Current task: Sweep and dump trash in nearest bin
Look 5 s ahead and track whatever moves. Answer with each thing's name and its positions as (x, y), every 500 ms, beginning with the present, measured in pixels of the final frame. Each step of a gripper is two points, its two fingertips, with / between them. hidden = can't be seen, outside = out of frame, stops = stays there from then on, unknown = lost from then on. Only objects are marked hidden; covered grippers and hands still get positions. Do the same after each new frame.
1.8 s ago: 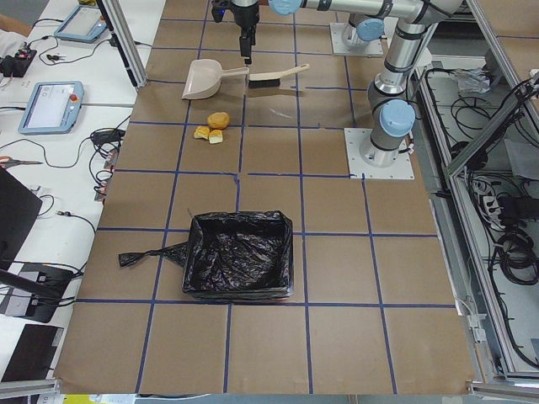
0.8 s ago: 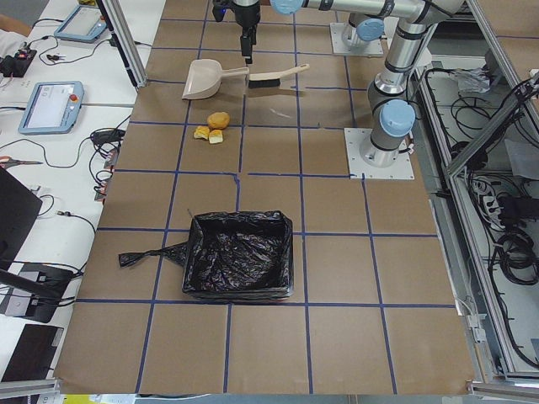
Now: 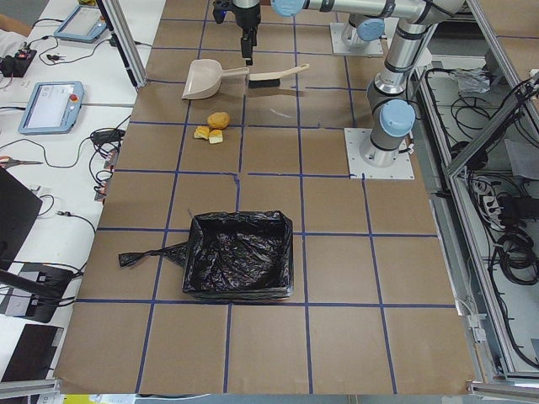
hand brush with black bristles: (274, 77) (274, 77) (274, 77) (274, 77) (274, 77) (274, 77) (274, 76) (275, 73) (275, 70) (275, 56) (275, 40)
robot's left gripper: (250, 65)/(254, 48) (250, 66)/(254, 49) (250, 70)/(254, 53) (244, 78)/(248, 59) (242, 82)/(248, 65) (241, 85)/(248, 68) (238, 84)/(245, 68) (228, 87)/(236, 71) (221, 79)/(227, 64) (225, 76)/(230, 61) (231, 75)/(236, 60)
robot's right gripper: (273, 2)/outside (284, 25)/(280, 17) (294, 48)/(289, 39) (298, 65)/(292, 55) (296, 72)/(291, 62) (299, 76)/(293, 67) (298, 75)/(295, 70) (297, 73)/(295, 70) (299, 67)/(297, 63) (299, 45)/(298, 42) (295, 38)/(297, 35)

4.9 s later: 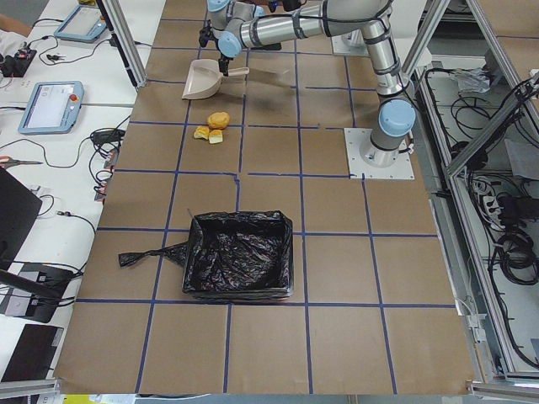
beige dustpan: (207, 78) (207, 78) (207, 78) (206, 76) (204, 76) (200, 80) (204, 91) (212, 114) (215, 139) (214, 152) (212, 153)
hand brush with black bristles: (275, 40) hidden hidden hidden hidden hidden hidden hidden (271, 38) (267, 46) (262, 65)
robot's left gripper: (230, 75)/(235, 61) (239, 76)/(244, 62) (239, 80)/(243, 67) (239, 76)/(240, 71) (230, 76)/(232, 71) (226, 76)/(229, 71) (232, 88)/(237, 82) (236, 118)/(243, 113) (226, 159)/(235, 157) (216, 184)/(226, 183) (209, 186)/(218, 185)
robot's right gripper: (295, 39)/(297, 35) (293, 35)/(296, 32) (294, 36)/(297, 32) (297, 34)/(300, 29) (298, 32)/(300, 27) (298, 34)/(300, 29) (297, 34)/(299, 29) (296, 35)/(298, 30) (291, 43)/(292, 37) (289, 58)/(290, 52) (286, 78)/(287, 72)

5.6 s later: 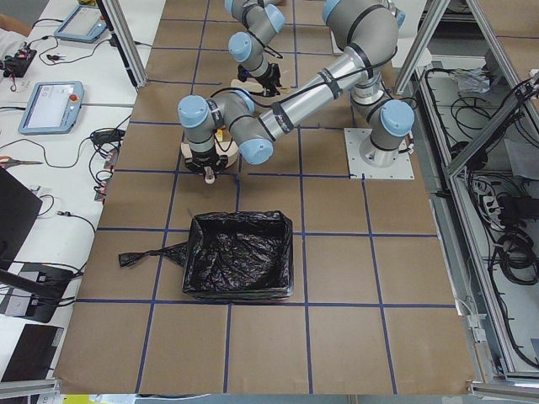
hand brush with black bristles: (254, 89) (251, 95) (249, 99) (248, 102) (239, 105) (230, 109) (227, 113) (225, 120) (224, 127) stops
round orange bun: hidden hidden hidden (218, 120) (218, 120) (218, 121) (219, 125) (221, 133) (222, 141) stops
robot's right gripper: (278, 95)/(280, 89) (273, 100)/(275, 95) (273, 100)/(274, 94) (268, 103)/(270, 98) (256, 112)/(258, 106) (251, 112)/(252, 107) (249, 118)/(250, 112) (248, 124)/(247, 119) stops

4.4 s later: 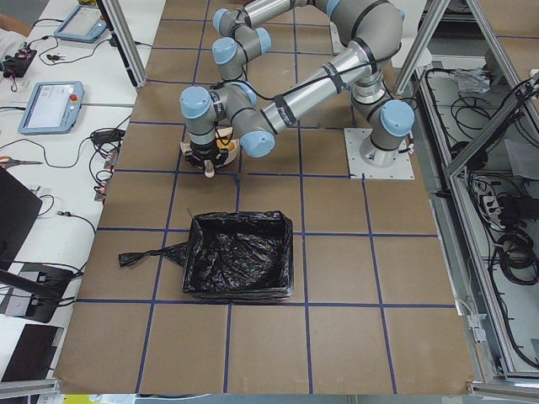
hand brush with black bristles: (224, 130) (226, 128) (227, 120) (228, 102) (231, 88) (233, 78) (237, 75) (240, 72) (237, 76) (230, 86) (224, 96)
round orange bun: (224, 146) (226, 144) (225, 139) (223, 127) (223, 104) (224, 89) (223, 88) (223, 86) (220, 90) (216, 97) (212, 105)
robot's right gripper: (247, 129)/(245, 125) (248, 127)/(246, 123) (249, 118)/(246, 115) (242, 99)/(240, 95) (253, 81)/(251, 77) (261, 70)/(261, 65) (259, 65)/(261, 60) (260, 72)/(263, 67) (257, 86)/(260, 81) (248, 94)/(251, 89) (244, 101)/(246, 96)

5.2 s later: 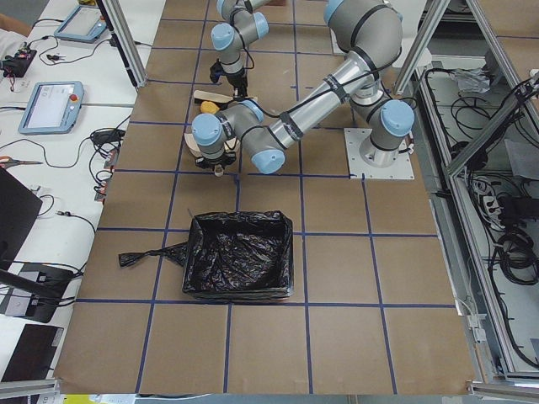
beige dustpan: (212, 146) (212, 146) (212, 145) (212, 144) (211, 143) (210, 142) (209, 141) (207, 141) (204, 142) (200, 146) (195, 149)
hand brush with black bristles: (221, 100) (217, 110) (214, 118) (216, 122) (218, 120) (220, 113) (224, 103) (230, 91) (238, 83) (248, 80) (258, 78)
round orange bun: (210, 108) (199, 120) (194, 130) (196, 136) (198, 137) (197, 135) (195, 134) (193, 134) (190, 136) (184, 142) (178, 147)
robot's right gripper: (244, 106)/(245, 102) (243, 114)/(243, 110) (240, 119)/(239, 115) (240, 121)/(238, 116) (245, 116)/(243, 112) (245, 106)/(243, 101) (247, 95)/(244, 90) (250, 89)/(247, 84) (265, 75)/(264, 70) (284, 74)/(284, 68) (290, 77)/(290, 72)

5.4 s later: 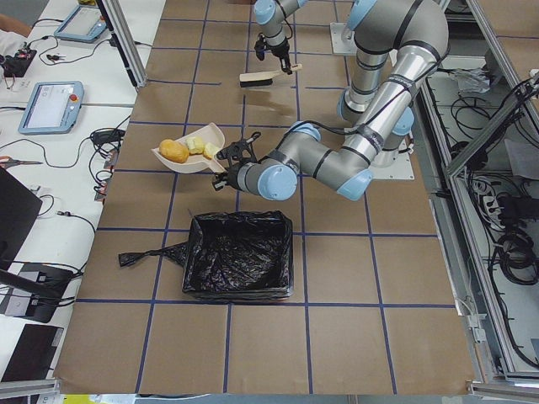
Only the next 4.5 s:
beige dustpan: (192, 151) (210, 182) (227, 212) (243, 227) (259, 243) (267, 257) (268, 268) (259, 273) (255, 273) (253, 272)
round orange bun: (174, 151) (191, 188) (208, 224) (224, 231) (240, 239) (239, 243) (228, 243) stops
yellow bread chunk: (195, 146) (210, 175) (224, 204) (242, 217) (259, 230) (268, 237) (267, 241) (251, 247) (250, 245) (252, 242)
pale yellow bread chunk: (211, 151) (229, 178) (246, 205) (263, 219) (279, 234) (288, 247) (286, 255) (267, 248) (260, 253) (254, 260)
robot's left gripper: (218, 176)/(227, 171) (240, 201)/(247, 194) (279, 235)/(284, 225) (308, 252)/(313, 243) (311, 262)/(316, 253) (312, 269)/(318, 260) (317, 281)/(323, 271) (293, 274)/(302, 266) (283, 269)/(293, 263) (282, 250)/(292, 244)
robot's right gripper: (290, 75)/(290, 70) (293, 77)/(293, 73) (292, 83)/(291, 75) (287, 84)/(286, 70) (264, 65)/(263, 51) (245, 29)/(243, 17) (243, 0)/outside outside stops

